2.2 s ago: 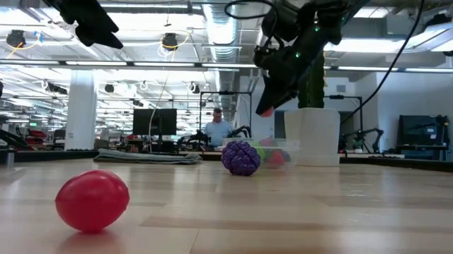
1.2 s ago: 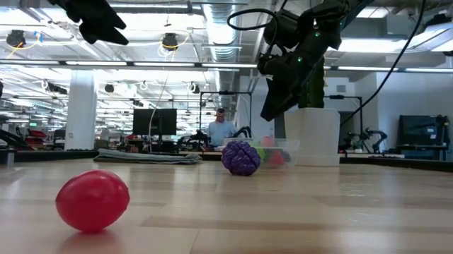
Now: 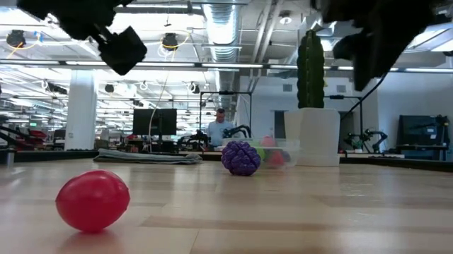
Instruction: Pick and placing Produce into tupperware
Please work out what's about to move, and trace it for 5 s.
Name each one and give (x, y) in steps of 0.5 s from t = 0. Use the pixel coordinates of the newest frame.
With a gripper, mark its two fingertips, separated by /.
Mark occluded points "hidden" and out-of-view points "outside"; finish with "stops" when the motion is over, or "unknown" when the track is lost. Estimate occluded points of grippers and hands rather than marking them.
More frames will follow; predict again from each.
red toy tomato: (93, 201) (93, 201) (90, 201) (92, 201) (91, 201) (90, 201) (94, 201) (122, 198) (183, 141) (244, 84) (264, 60)
robot's left gripper: (144, 58)/(116, 25) (150, 77)/(113, 43) (161, 80)/(124, 45) (154, 74)/(106, 48) (201, 94)/(122, 71) (211, 176)/(96, 193) (154, 220)/(20, 251) (134, 226)/(80, 238) (219, 182)/(204, 184) (276, 98)/(274, 94) (271, 61)/(272, 60)
robot's right gripper: (372, 77)/(355, 91) (396, 72)/(378, 88) (344, 34)/(338, 65) (323, 41)/(313, 70) (317, 55)/(307, 79) (326, 63)/(314, 87) (327, 66)/(316, 90) (327, 67)/(315, 90) (327, 67)/(315, 90) (329, 71)/(317, 94) (330, 75)/(319, 96)

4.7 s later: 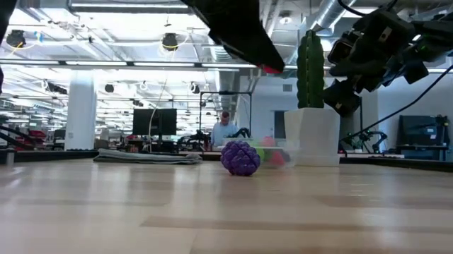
red toy tomato: (268, 61) (261, 61) (253, 78) (253, 102) (257, 118) hidden hidden hidden hidden hidden hidden
robot's left gripper: (280, 72)/(280, 69) (267, 67)/(269, 66) (257, 83)/(259, 84) (258, 109)/(260, 110) (263, 119)/(265, 118) (264, 125)/(267, 125) (262, 125)/(269, 124) (249, 102)/(250, 92) (211, 109)/(200, 94) (204, 128)/(191, 119) (237, 113)/(219, 117)
robot's right gripper: (330, 73)/(318, 96) (331, 78)/(321, 97) (329, 81)/(320, 98) (326, 84)/(318, 100) (322, 88)/(315, 103) (321, 89)/(315, 104) (321, 89)/(315, 104) (317, 87)/(312, 102) (313, 87)/(310, 101) (312, 89)/(310, 103) (312, 90)/(310, 104)

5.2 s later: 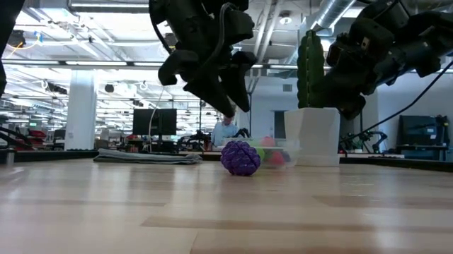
purple toy grapes: (241, 158) (241, 158) (241, 158) (241, 158) (241, 158) (241, 158) (243, 155) (259, 132) (270, 98) (257, 110) (258, 110)
robot's left gripper: (246, 110)/(231, 116) (251, 109)/(230, 116) (253, 109)/(226, 116) (254, 129)/(226, 138) (253, 147)/(223, 157) (253, 163)/(224, 173) (246, 165)/(228, 170) (259, 141)/(248, 144) (267, 103)/(263, 106) (254, 114)/(252, 116) (254, 113)/(253, 116)

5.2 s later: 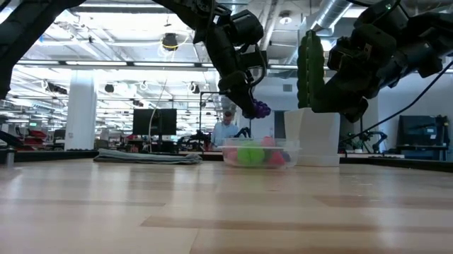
purple toy grapes: (258, 109) (259, 116) (260, 122) (259, 125) (257, 136) stops
robot's left gripper: (255, 113)/(254, 115) (258, 115)/(258, 117) (257, 128)/(257, 129) (256, 128)/(257, 129) (254, 130)/(254, 130) (262, 104)/(264, 102) (250, 69)/(253, 62) (251, 19)/(249, 4) outside outside (188, 22)/outside
robot's right gripper: (315, 98)/(314, 111) (314, 99)/(312, 111) (314, 100)/(313, 112) (315, 102)/(314, 114) (314, 103)/(313, 114) (314, 103)/(313, 114) (313, 101)/(313, 114) (304, 94)/(306, 107) (297, 70)/(296, 83) (296, 56)/(293, 70) (295, 19)/(291, 34)

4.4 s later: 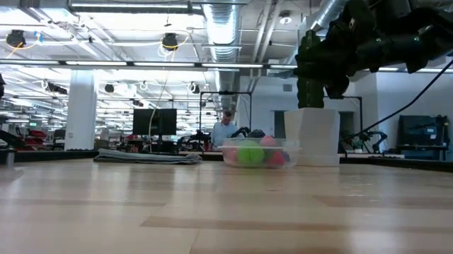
robot's left gripper: outside (189, 12)/outside (171, 3)/outside outside (138, 3)/outside (135, 2)/outside outside outside (117, 3)/outside (131, 17)/outside (116, 11)/outside
robot's right gripper: (296, 59)/(294, 73) (294, 24)/(291, 38) outside outside/(325, 3) outside/(338, 7) (354, 1)/(345, 16) (376, 2)/(364, 18) (373, 7)/(361, 22) outside/(363, 16) stops

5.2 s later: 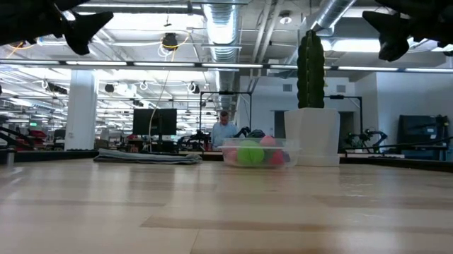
robot's left gripper: (113, 13)/outside (117, 12)/outside (118, 19)/outside (119, 23)/(108, 3) (119, 24)/(109, 5) (120, 28)/(111, 9) (122, 59)/(114, 42) (120, 66)/(107, 55) (117, 61)/(96, 49) (111, 56)/(86, 43) (113, 59)/(90, 48)
robot's right gripper: outside/(363, 17) outside/(363, 14) outside/(367, 13) outside/(375, 13) (379, 13)/(364, 30) (368, 32)/(356, 48) (364, 54)/(354, 69) (362, 65)/(353, 79) (361, 70)/(351, 83) (386, 43)/(367, 58) (385, 44)/(366, 59)

